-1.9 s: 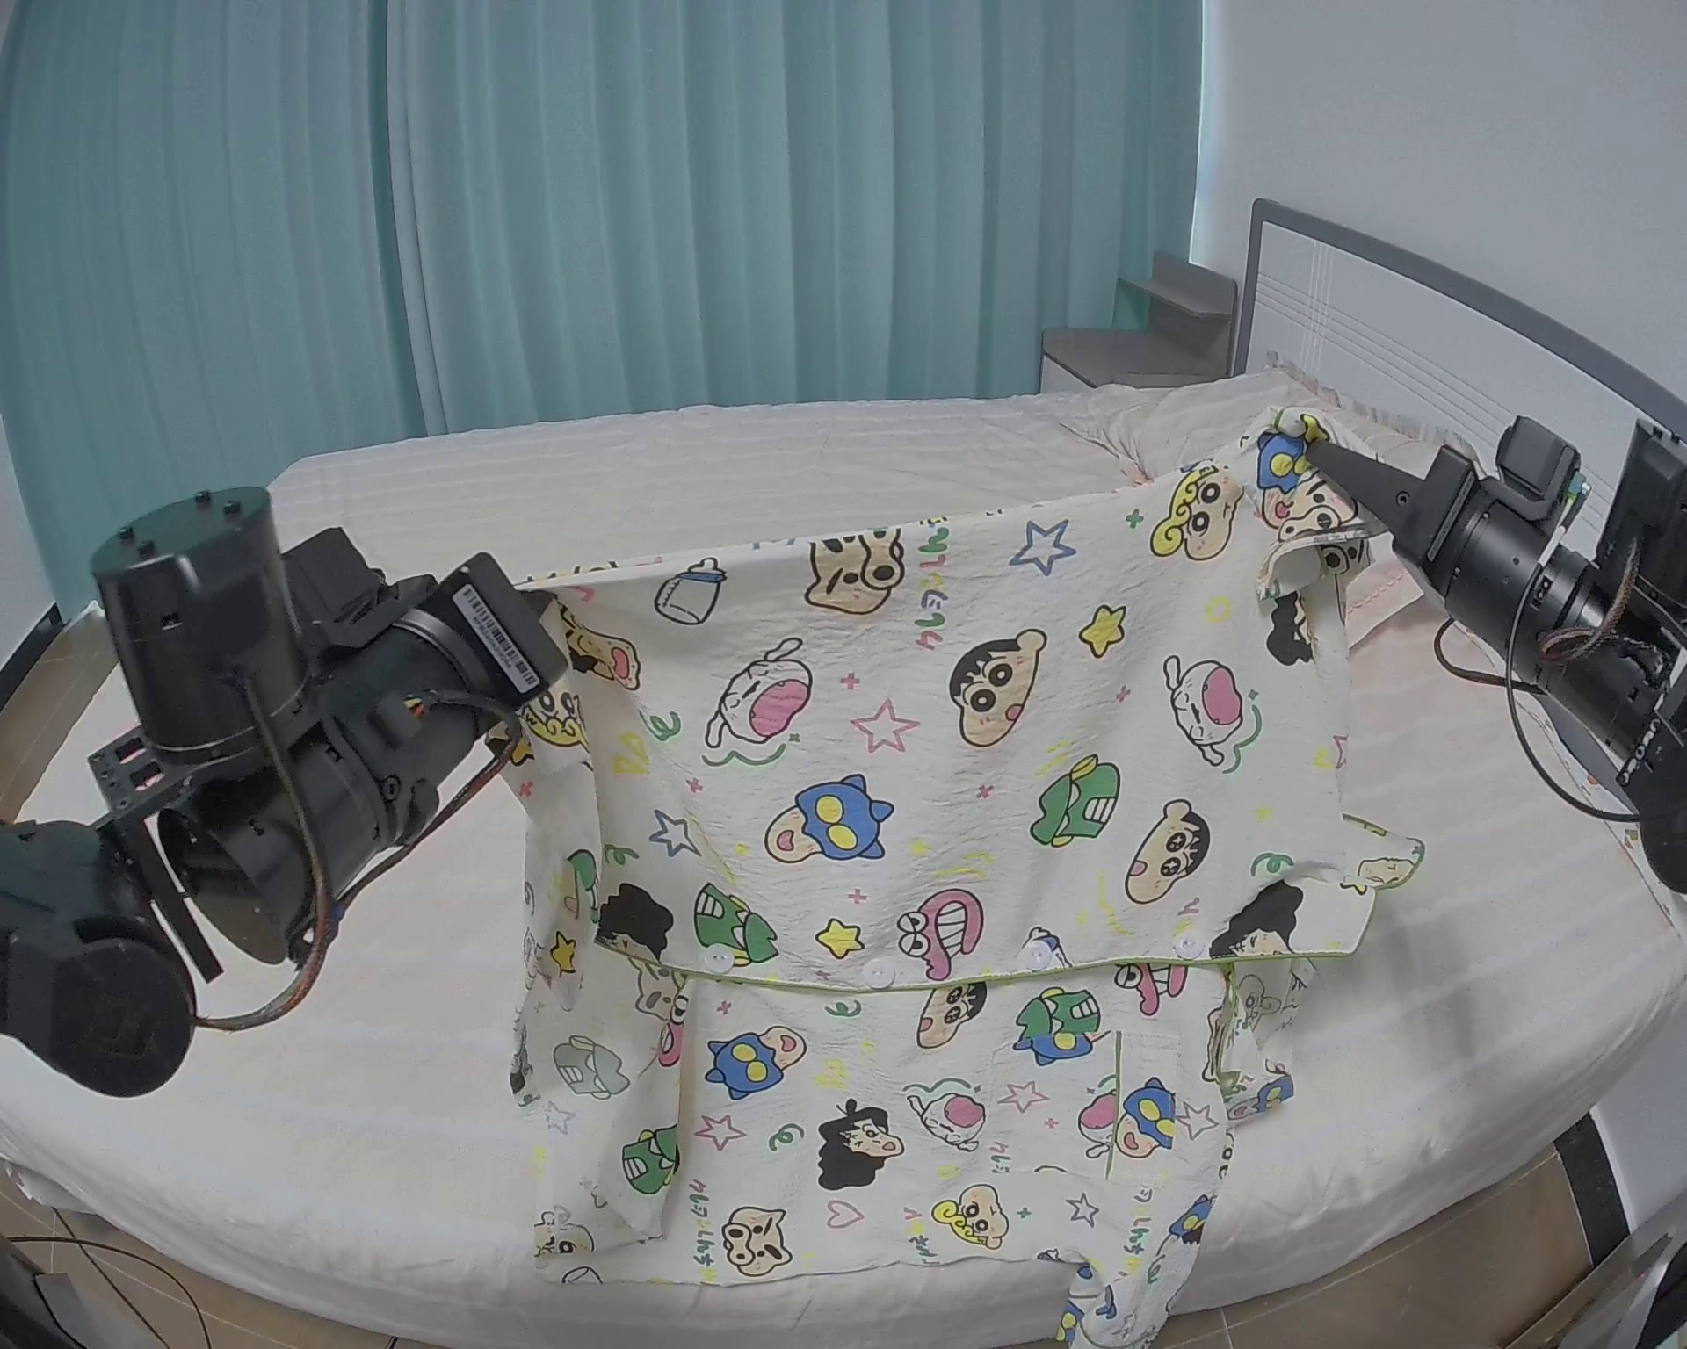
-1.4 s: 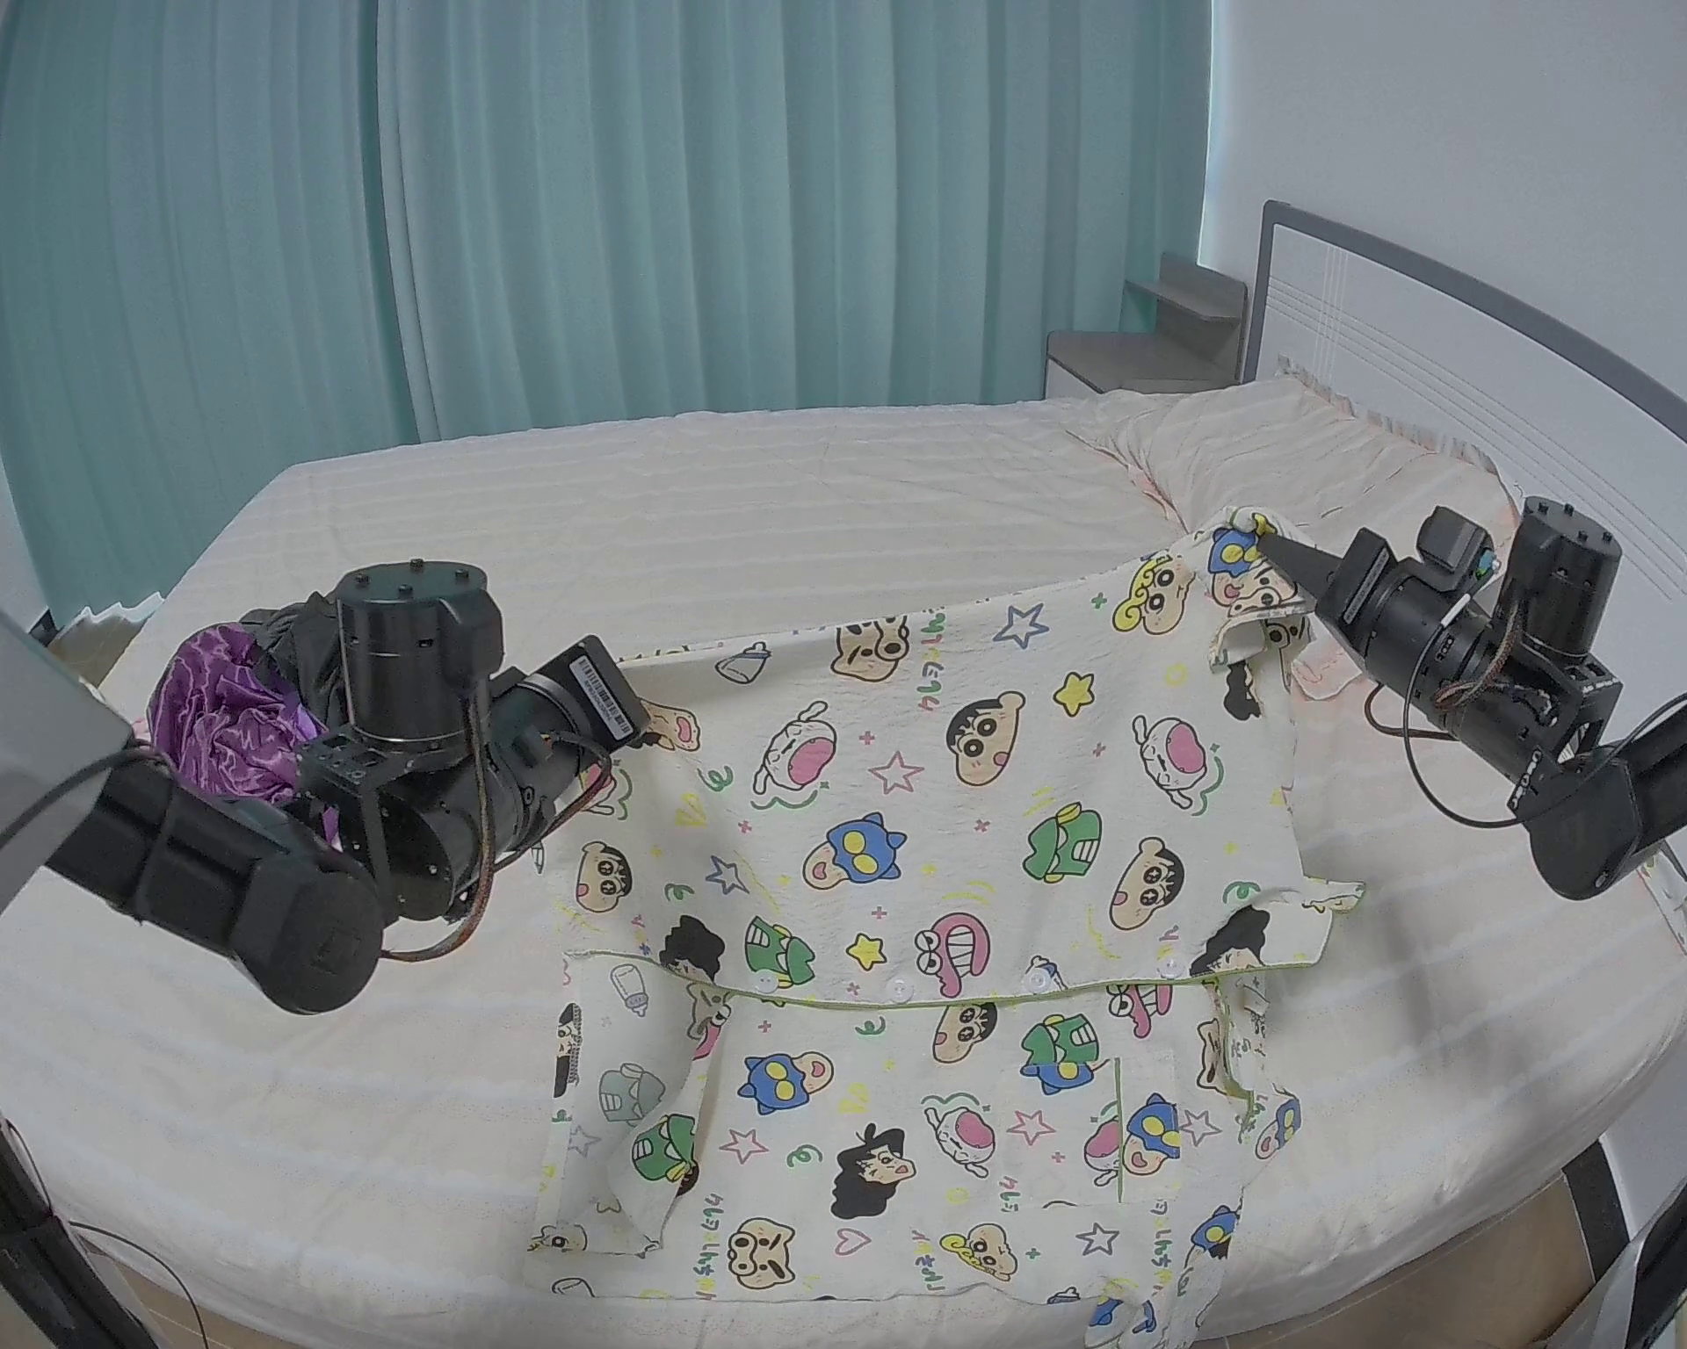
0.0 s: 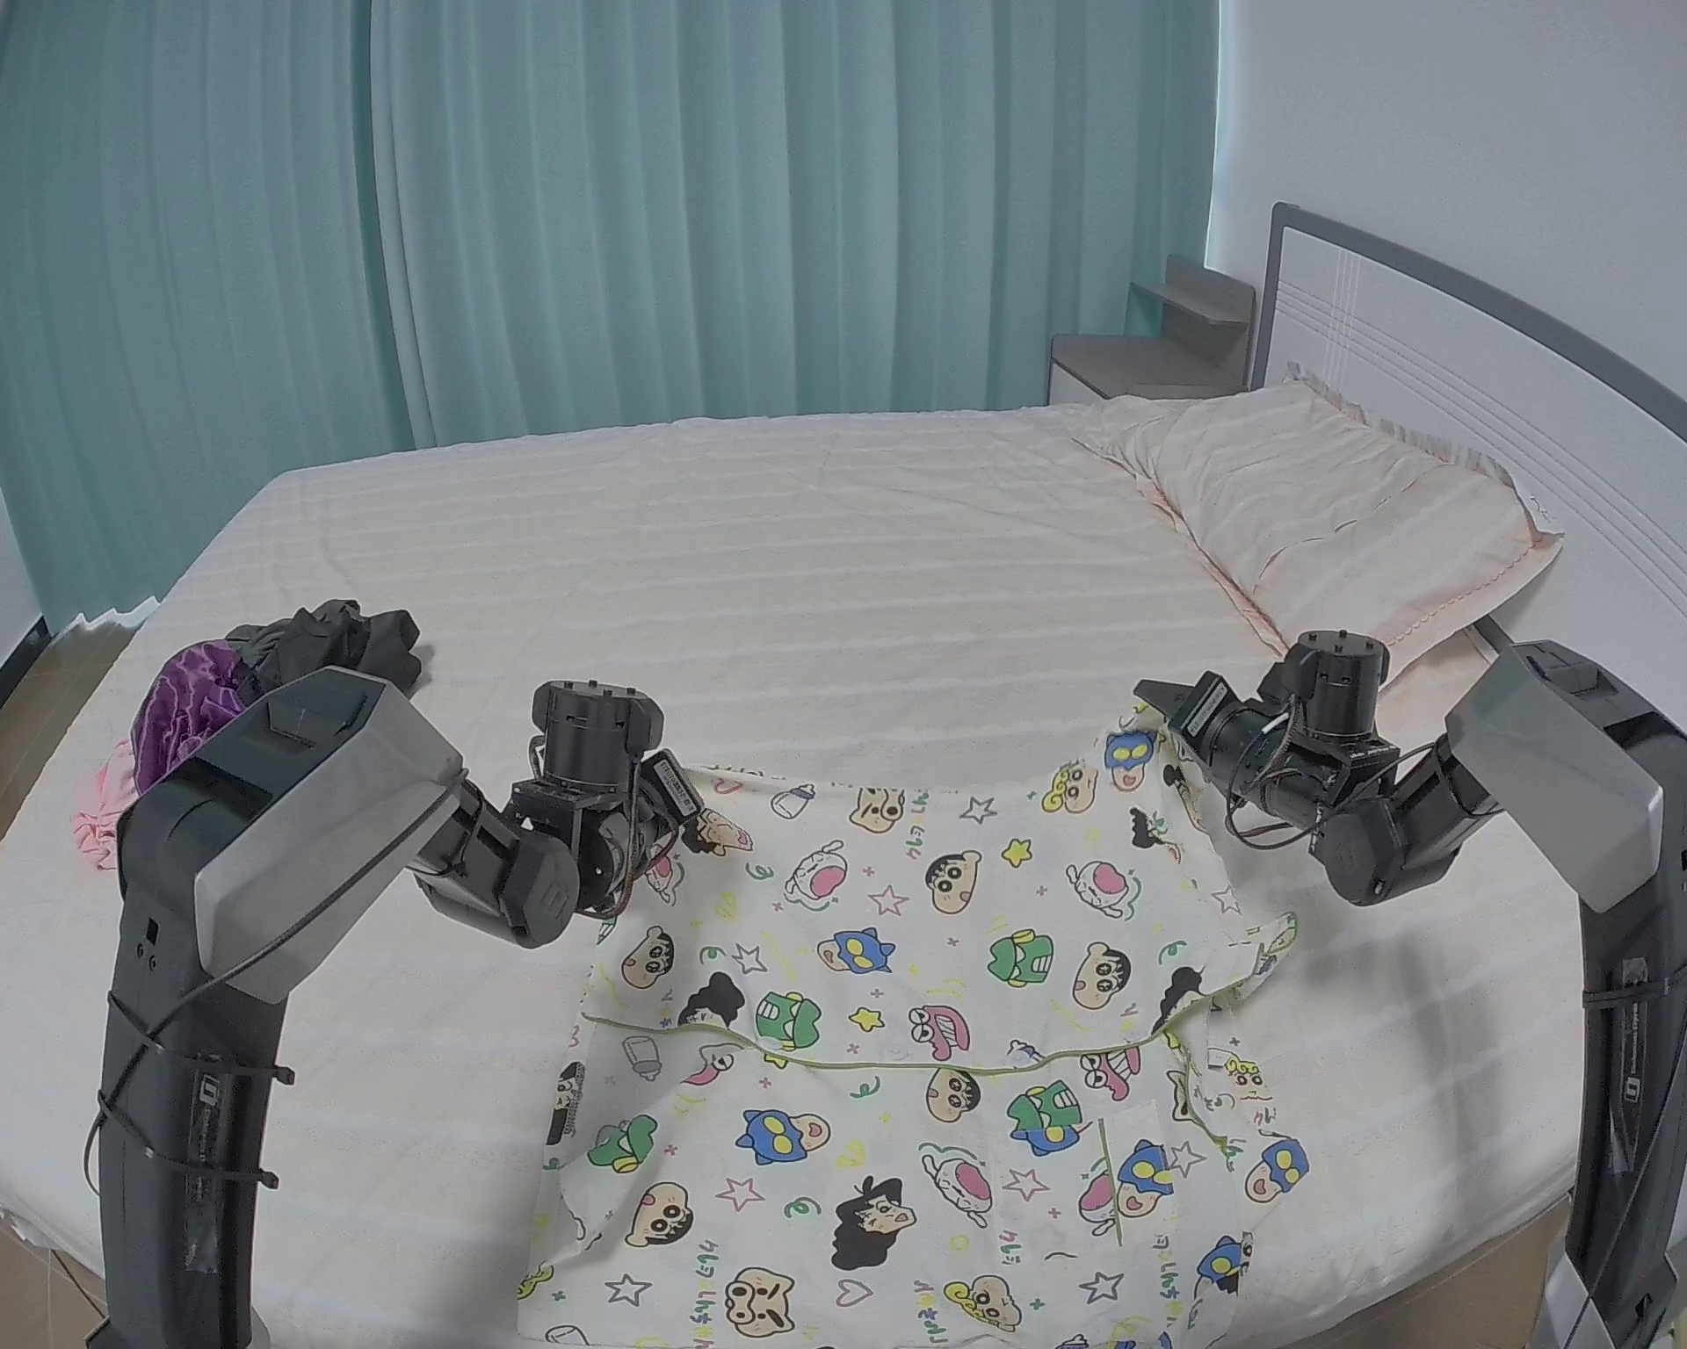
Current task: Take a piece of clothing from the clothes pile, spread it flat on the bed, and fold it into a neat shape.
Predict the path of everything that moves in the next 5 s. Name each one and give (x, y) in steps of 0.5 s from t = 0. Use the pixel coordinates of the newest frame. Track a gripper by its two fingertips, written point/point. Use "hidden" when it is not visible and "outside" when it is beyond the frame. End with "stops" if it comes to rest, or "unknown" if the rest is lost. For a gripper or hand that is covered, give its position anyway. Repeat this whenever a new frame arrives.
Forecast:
robot's left gripper: (621, 810)/(673, 778) (547, 822)/(633, 761) (512, 788)/(596, 722) (508, 788)/(598, 716) (484, 806)/(565, 708) (448, 914)/(513, 794) (458, 947)/(514, 816) stops
robot's right gripper: (1142, 691)/(1174, 729) (1146, 683)/(1204, 755) (1184, 719)/(1257, 774) (1184, 779)/(1269, 814) (1291, 760)/(1363, 817) (1309, 892)/(1377, 943) (1281, 956)/(1352, 990) (1267, 975)/(1280, 983) (1256, 966)/(1260, 968) (1227, 930)/(1304, 973) (1243, 955)/(1300, 991)

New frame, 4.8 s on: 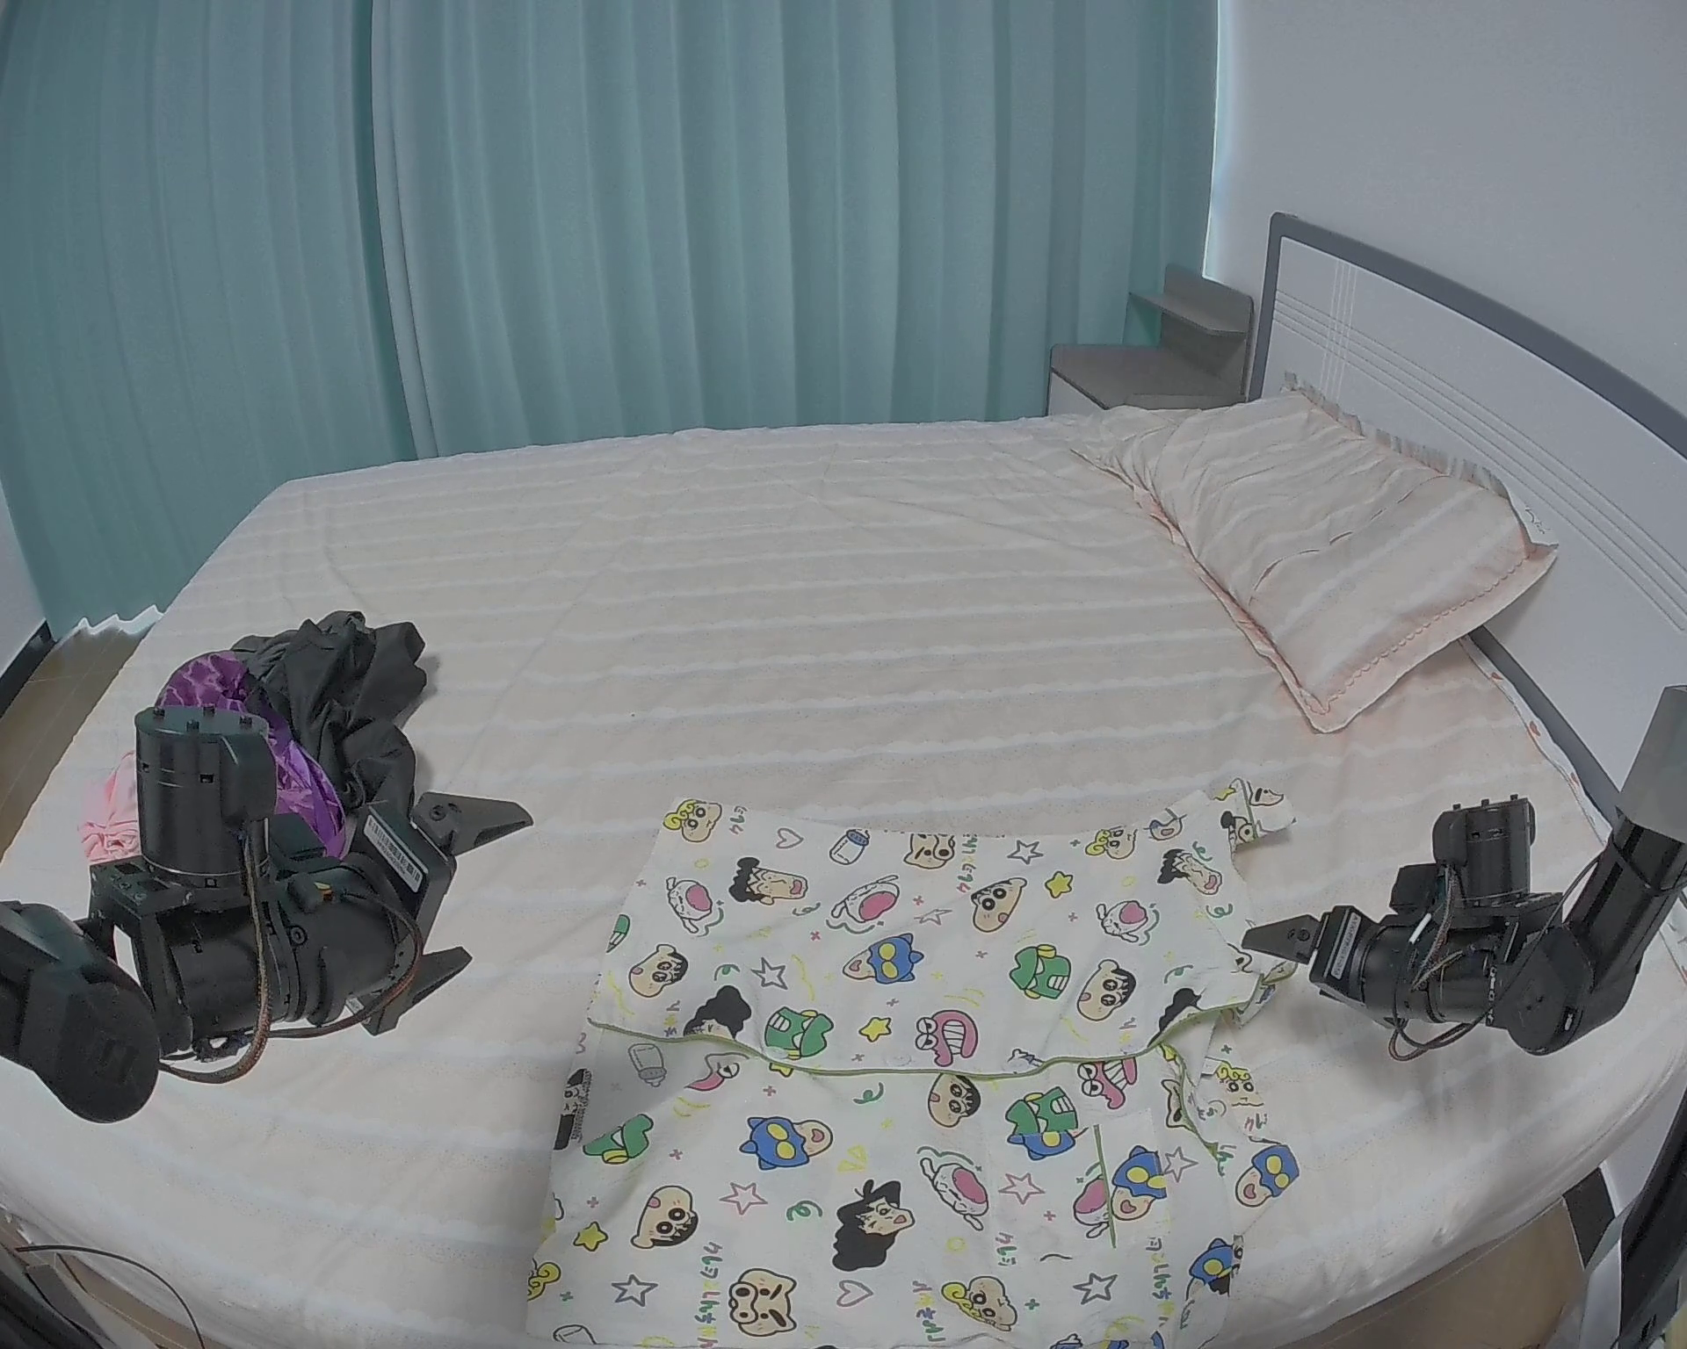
robot's right gripper: (1247, 940)/(1323, 986) (1223, 959)/(1227, 961) (1157, 887)/(1162, 890) (1079, 921)/(1105, 932) (1066, 891)/(1163, 931) (1164, 883)/(1256, 931) (1257, 986)/(1348, 1007) (1250, 1044)/(1345, 1041) (1188, 1047)/(1289, 1031) (1162, 1059)/(1264, 1039) (1217, 1046)/(1222, 1045)

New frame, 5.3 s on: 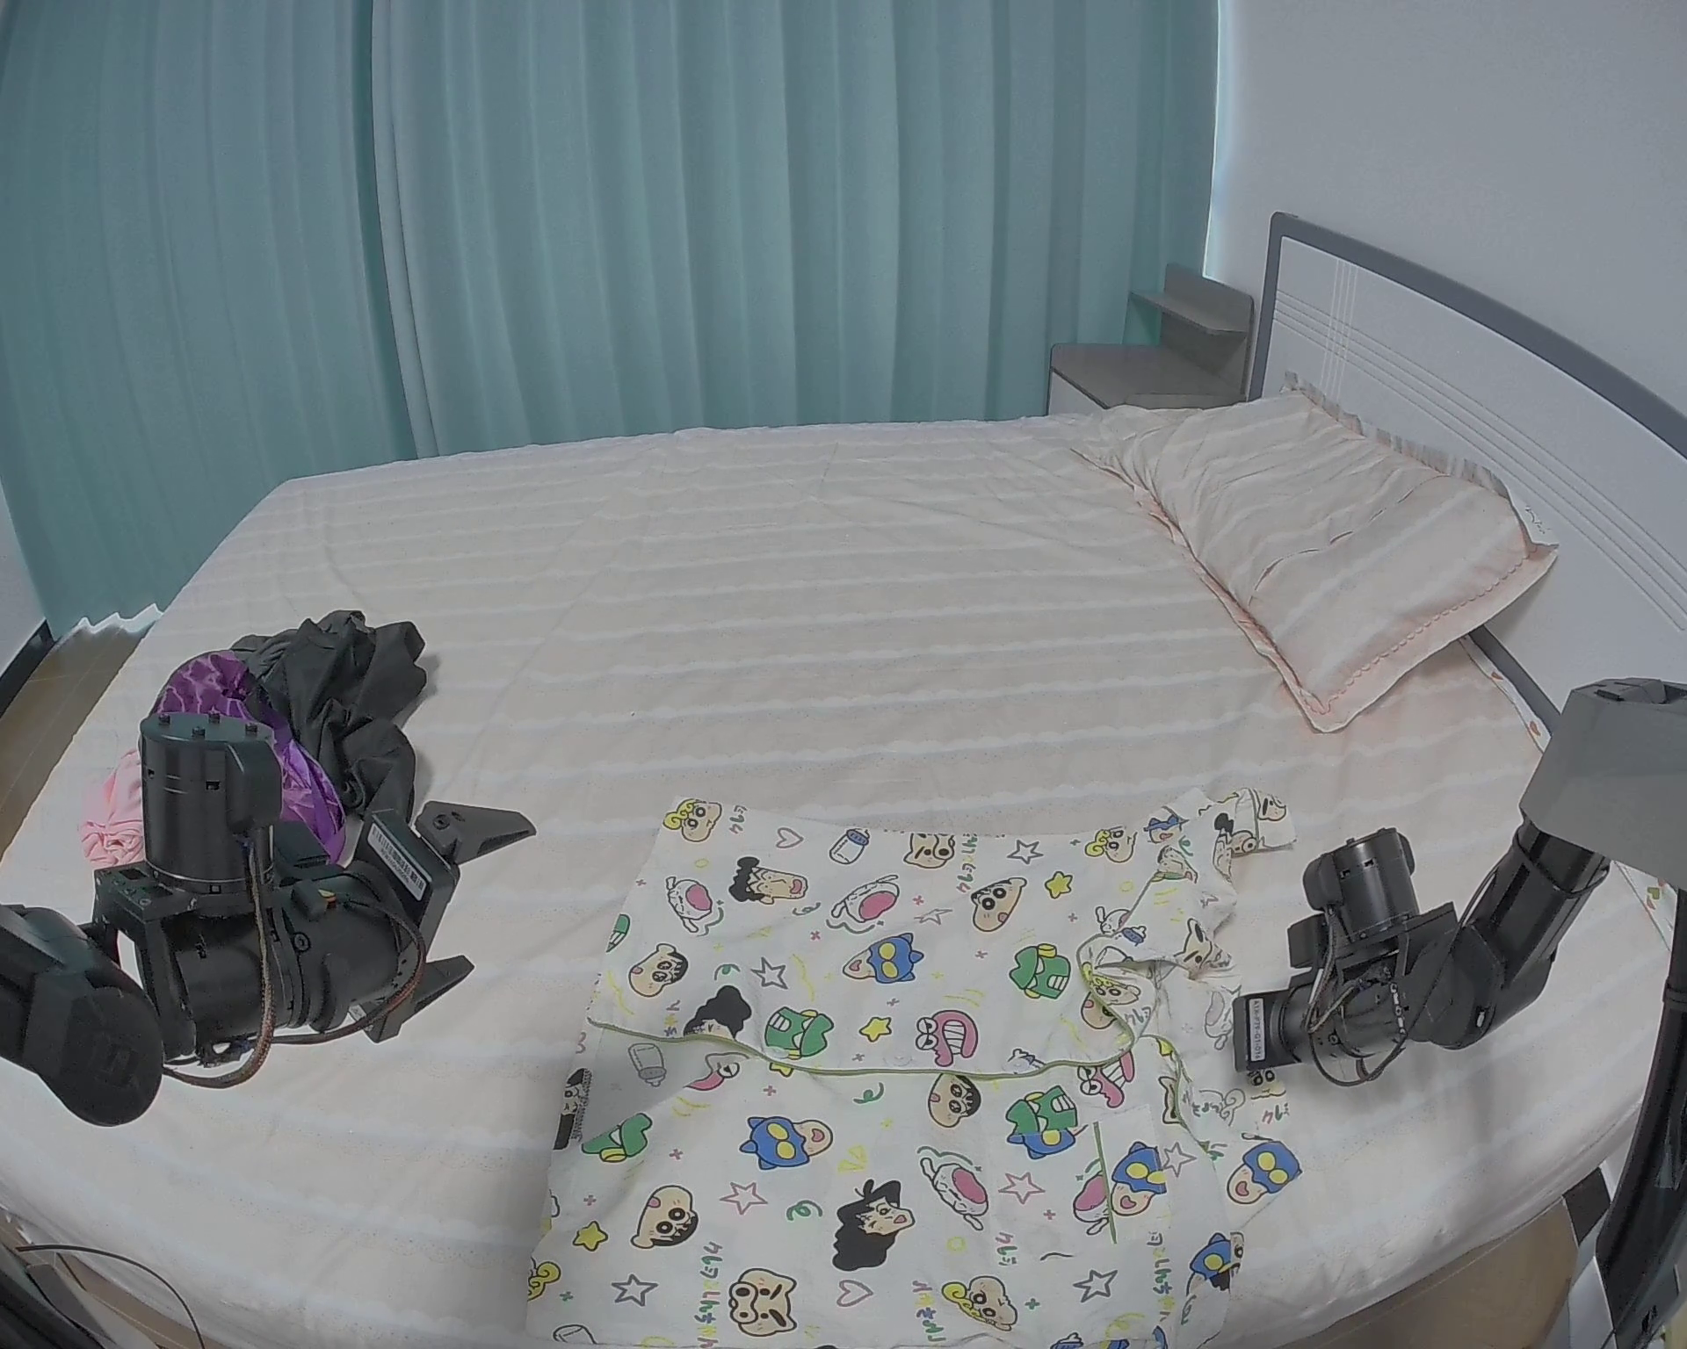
white cartoon-print shirt: (912, 1080) (936, 1078) (959, 1075) (981, 1075) (983, 1072) (983, 1072) (981, 1009) (978, 966) stops
robot's left gripper: (468, 959)/(526, 830) (472, 966)/(534, 838) (474, 968)/(536, 840) (488, 986)/(553, 861) (490, 988)/(555, 864) (509, 1008)/(580, 887) (529, 1041)/(599, 918) (546, 1103)/(631, 994) (549, 1107)/(635, 999) (549, 1106)/(636, 999) (548, 1123)/(643, 1027)
robot's right gripper: (1241, 1036)/(1247, 1036) (1338, 1010)/(1343, 1010) (1392, 1008)/(1397, 1009) (1412, 979)/(1417, 980) (1388, 968)/(1450, 983) (1369, 979)/(1447, 1021) (1307, 1107)/(1389, 1122) (1217, 1198)/(1309, 1186) (1168, 1209)/(1269, 1191) (1224, 1204)/(1229, 1203) (1274, 1199)/(1279, 1198)

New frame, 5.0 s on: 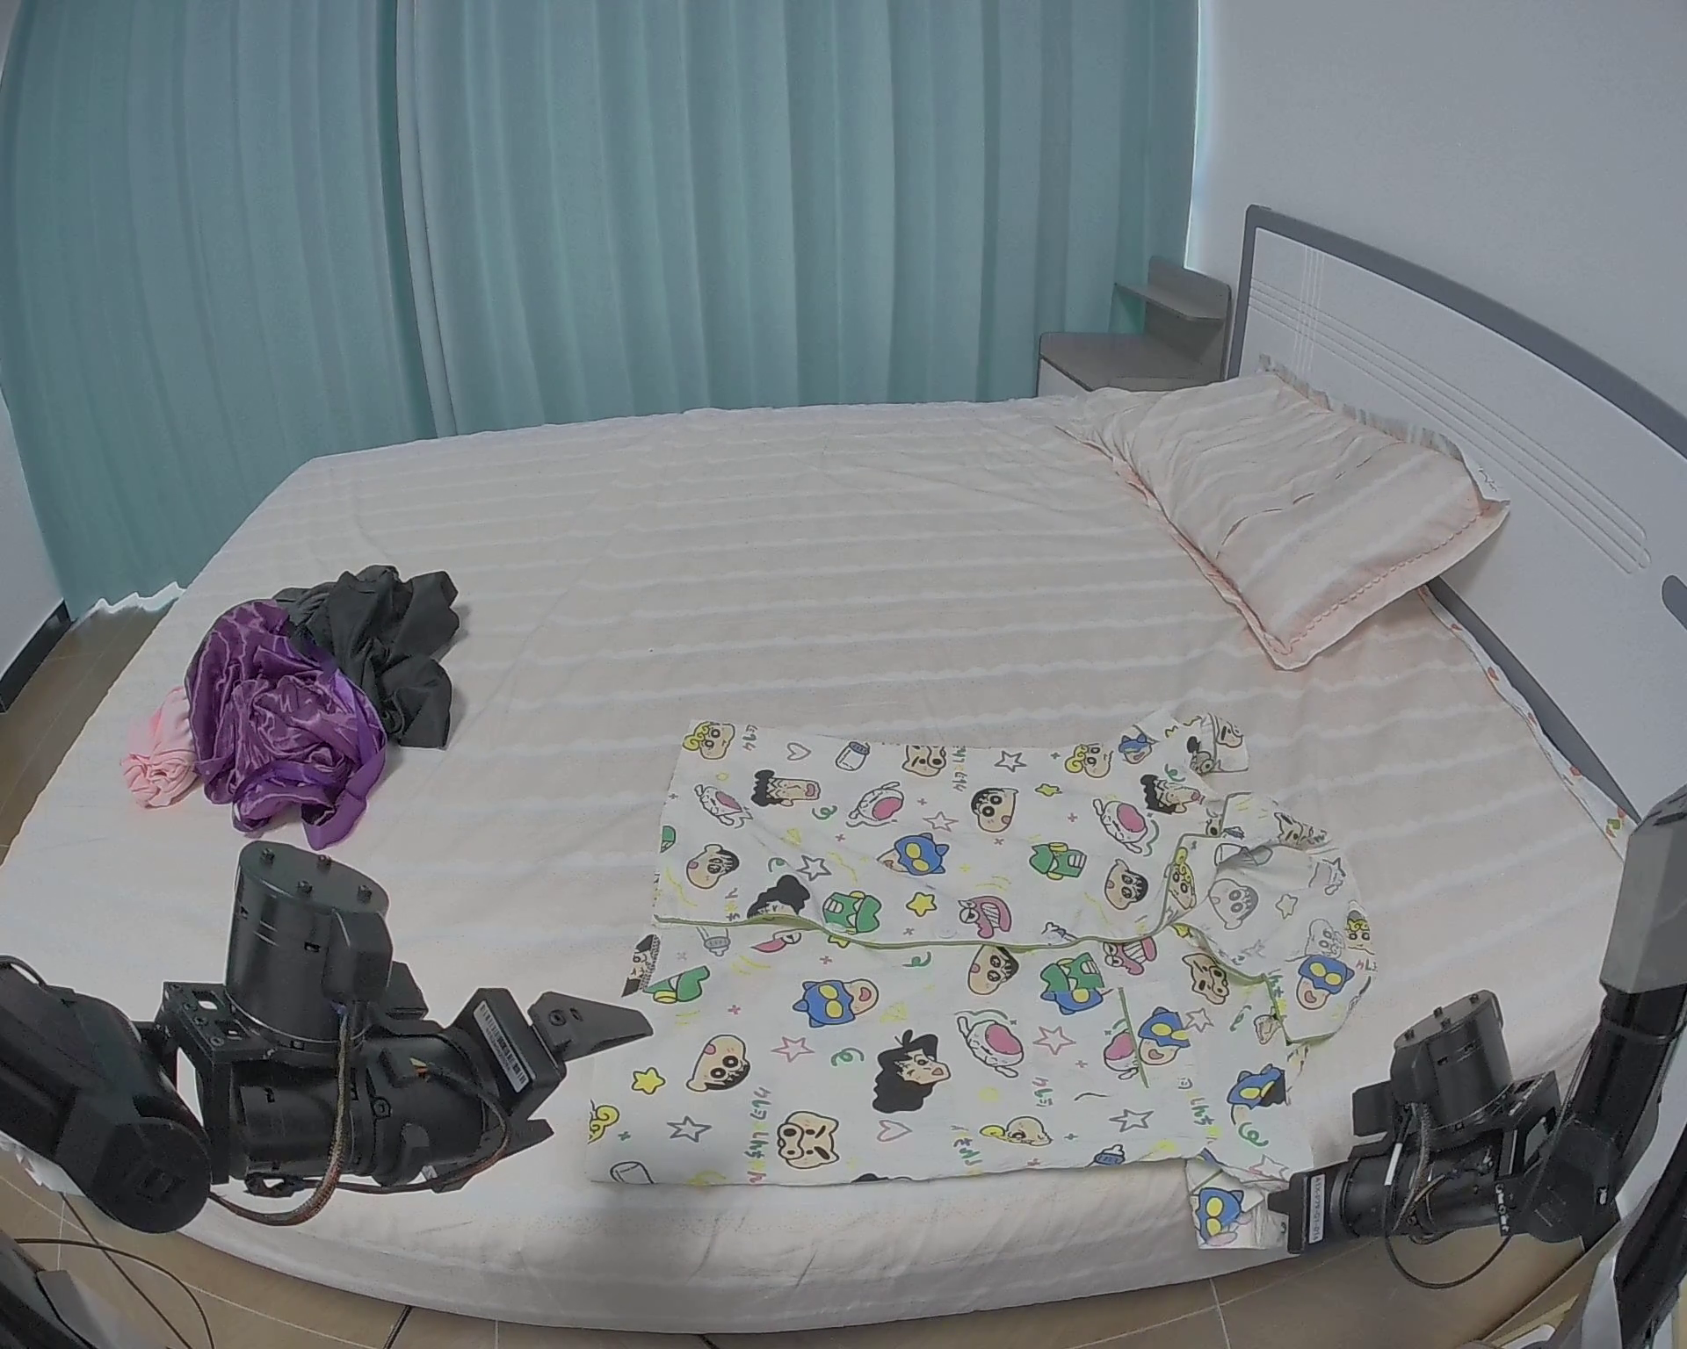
robot's left gripper: (548, 1123)/(643, 1027) (552, 1133)/(649, 1041) (550, 1199)/(664, 1136) (547, 1205)/(667, 1156) (575, 1165)/(694, 1119) (615, 1142)/(650, 1130) (569, 1070)/(574, 1067) (500, 1017)/(504, 1014) (478, 1001)/(482, 997) stops
robot's right gripper: (1274, 1199)/(1279, 1198) (1238, 1210)/(1345, 1174) (1224, 1194)/(1330, 1167) (1232, 1160)/(1333, 1161) (1237, 1146)/(1337, 1151) (1240, 1148)/(1339, 1155) (1234, 1164)/(1335, 1169) (1220, 1167)/(1322, 1169) (1177, 1129)/(1269, 1141) (1203, 1142)/(1232, 1151) (1248, 1103)/(1251, 1105)

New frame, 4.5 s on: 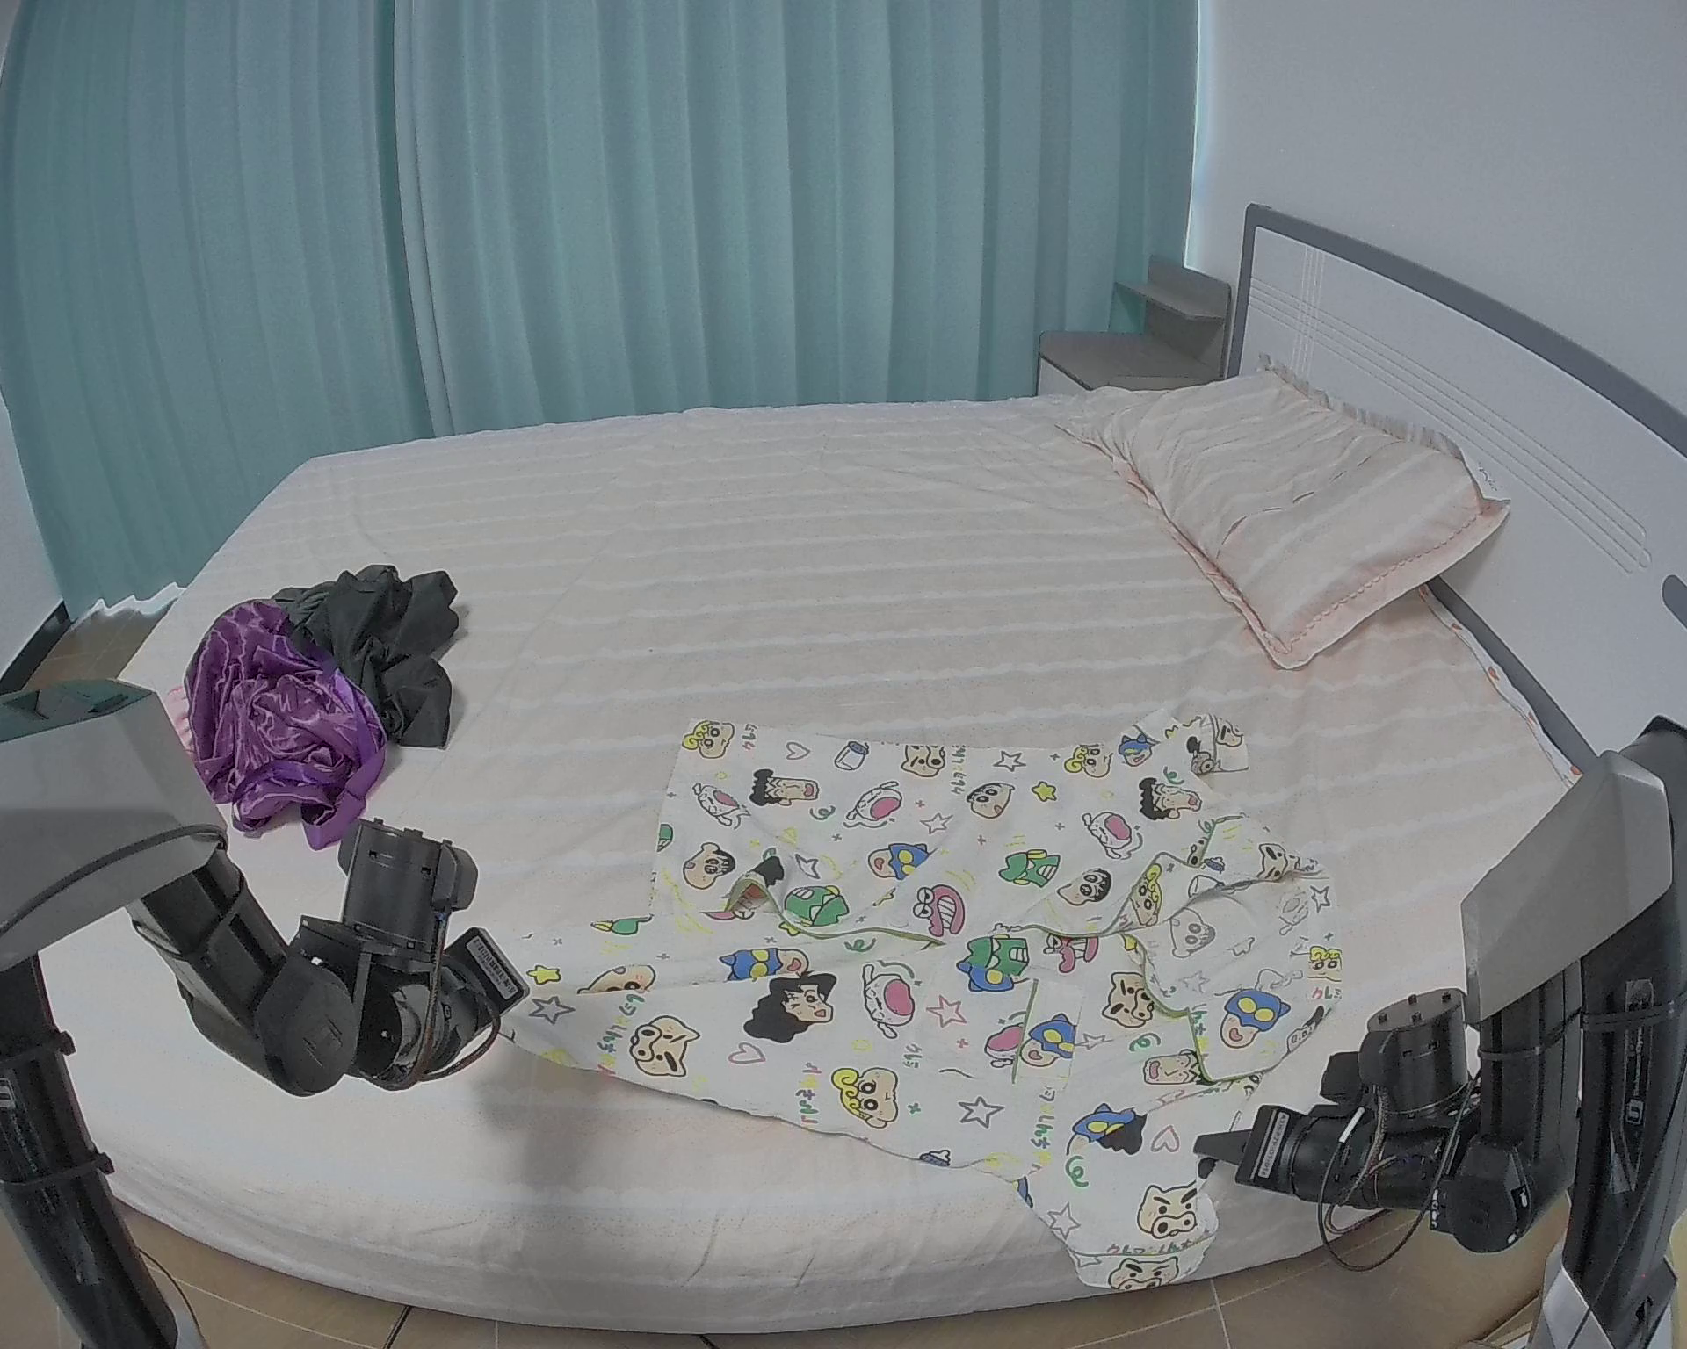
white cartoon-print shirt: (954, 951) (954, 951) (954, 951) (954, 951) (954, 951) (954, 941) (954, 948) (954, 948) (954, 975) (956, 1008) (910, 1019)
robot's left gripper: (479, 1001)/(483, 998) (478, 1007)/(482, 1003) (477, 1007)/(481, 1004) (478, 1007)/(482, 1004) (478, 1009)/(483, 1005) (479, 1012)/(484, 1008) (492, 1079)/(525, 1059) (436, 1100)/(535, 1034) (431, 1033)/(504, 927) (435, 1037)/(502, 925) (472, 1055)/(540, 941)
robot's right gripper: (1203, 1142)/(1232, 1151) (1248, 1103)/(1251, 1105) (1270, 1081)/(1275, 1083) (1176, 1116)/(1257, 1143) (1221, 1100)/(1226, 1102) (1267, 1022)/(1270, 1024) (1245, 1041)/(1299, 1064) (1291, 990)/(1360, 1031) (1342, 905)/(1404, 954) (1337, 865)/(1399, 917) (1313, 805)/(1369, 878)

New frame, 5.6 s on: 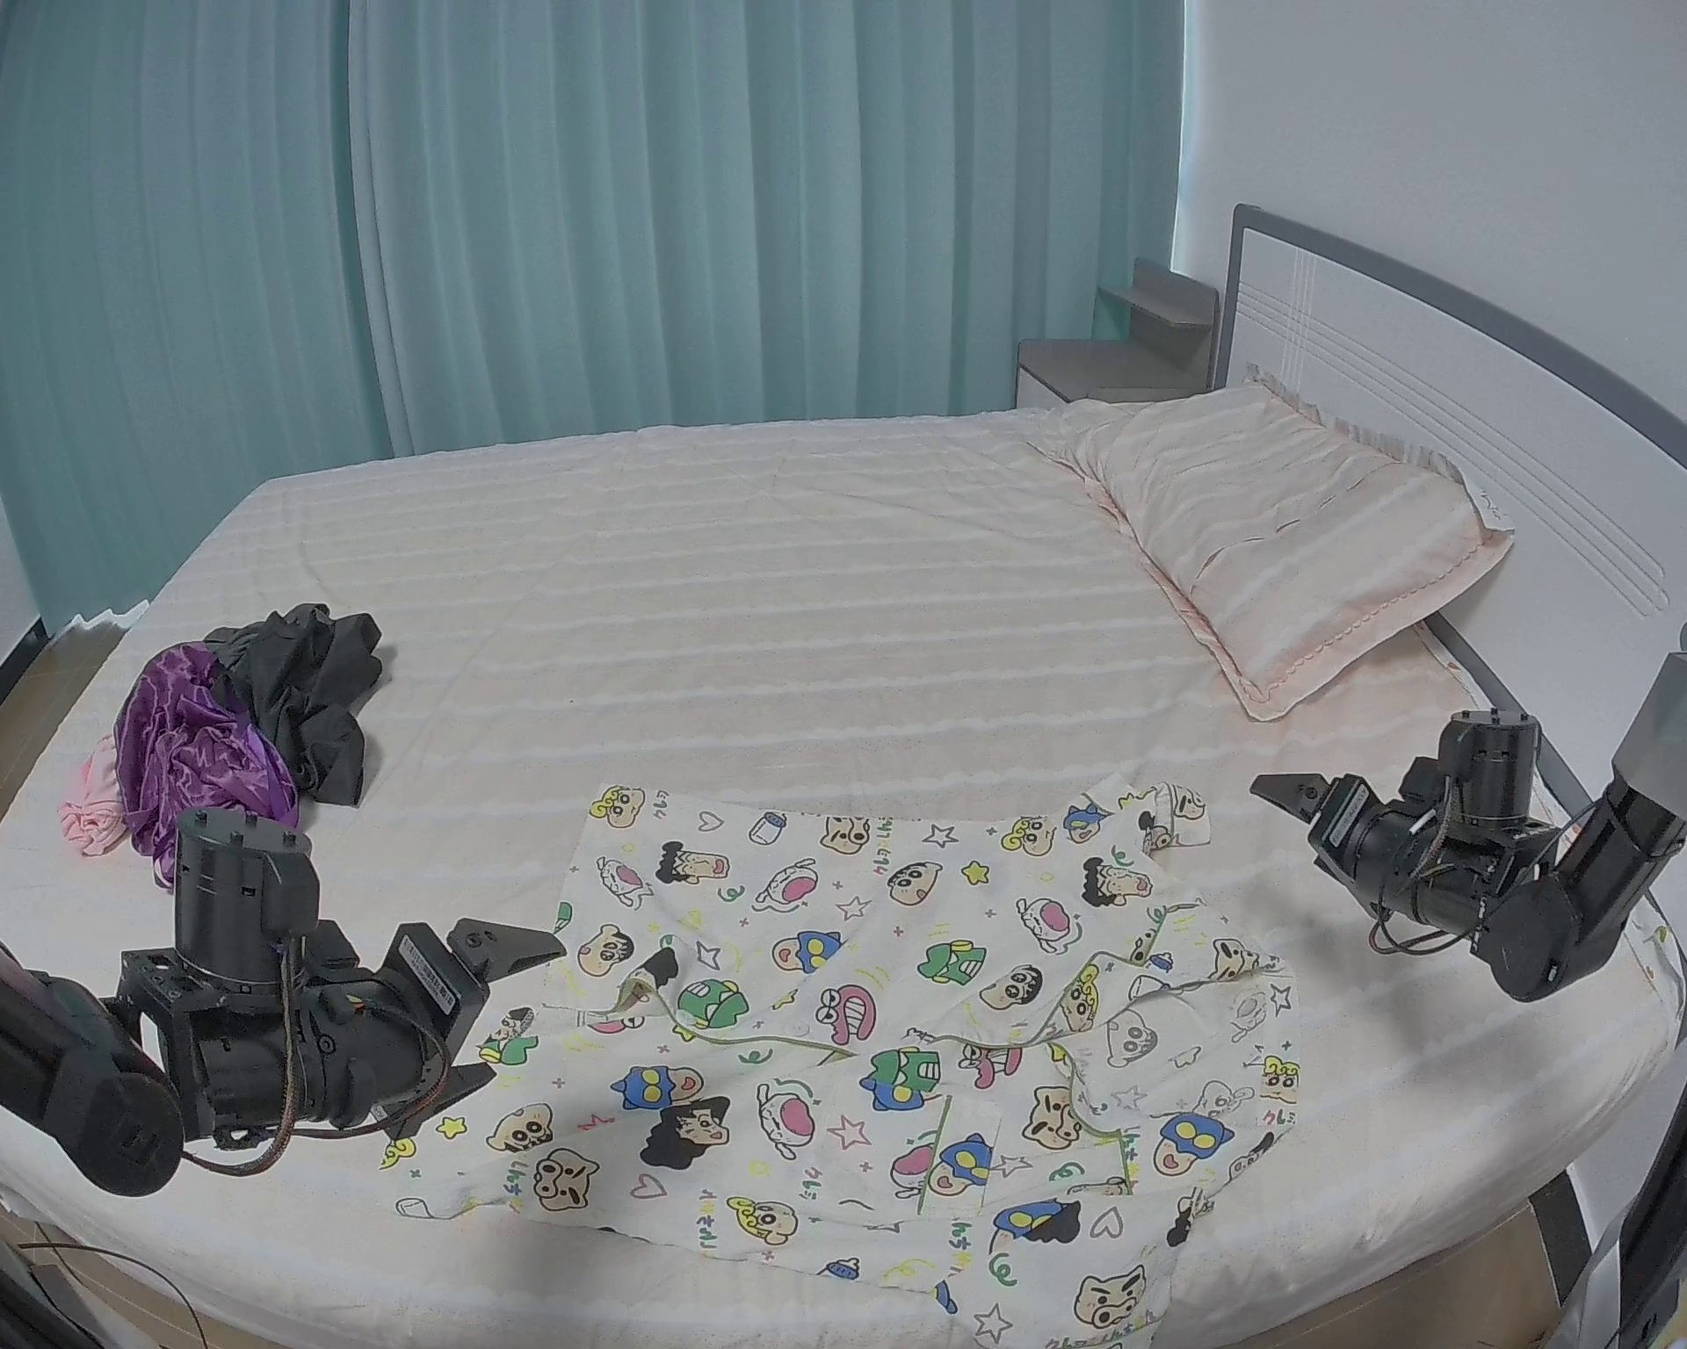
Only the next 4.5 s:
robot's left gripper: (487, 1065)/(555, 949) (491, 1069)/(559, 954) (492, 1075)/(561, 960) (493, 1079)/(563, 965) (494, 1081)/(564, 968) (494, 1081)/(565, 969) stops
robot's right gripper: (1257, 788)/(1319, 859) (1187, 779)/(1256, 845) (1119, 814)/(1194, 873) (1147, 833)/(1151, 836) (1137, 780)/(1141, 782) (1156, 799)/(1230, 850) (1141, 755)/(1192, 838) (1133, 787)/(1186, 872) (1138, 779)/(1178, 856) (1156, 756)/(1158, 761)

